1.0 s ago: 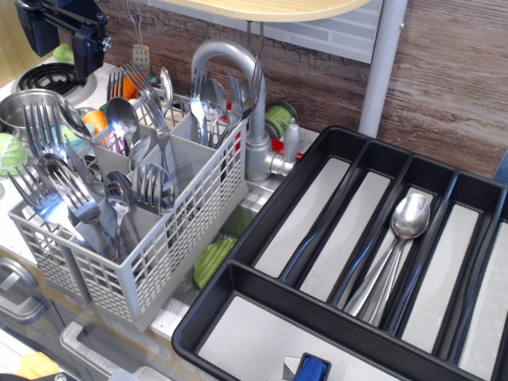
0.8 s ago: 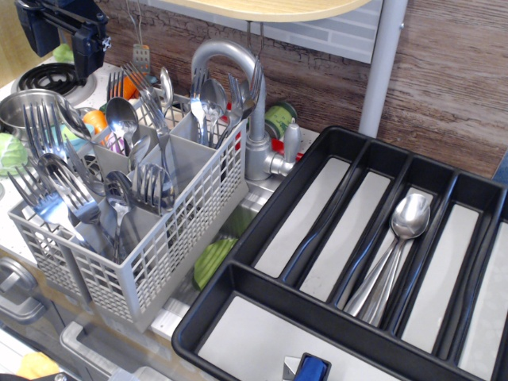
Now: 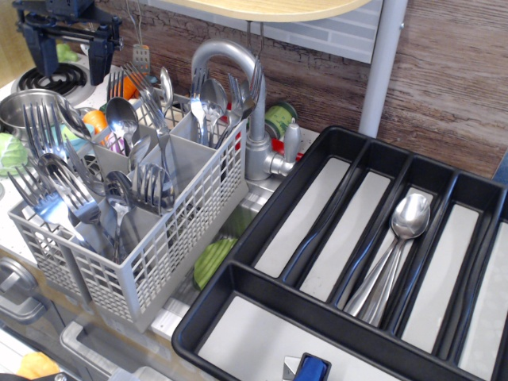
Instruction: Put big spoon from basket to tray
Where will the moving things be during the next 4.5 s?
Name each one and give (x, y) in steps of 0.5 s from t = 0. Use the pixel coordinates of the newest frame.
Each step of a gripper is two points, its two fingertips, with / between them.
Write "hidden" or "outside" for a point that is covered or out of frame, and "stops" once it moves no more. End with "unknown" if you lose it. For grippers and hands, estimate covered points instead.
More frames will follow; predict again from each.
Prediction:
big metal spoon: (96, 146) (96, 146) (96, 146) (99, 145) (103, 144) (111, 99) (127, 49) (232, 48) (306, 111) (386, 113)
black robot gripper: (48, 75)/(98, 84) (40, 98)/(94, 109) (36, 109)/(87, 117) (50, 105)/(76, 111) (58, 103)/(68, 106) outside outside outside (298, 33)/(310, 36) (374, 29)/(386, 33)

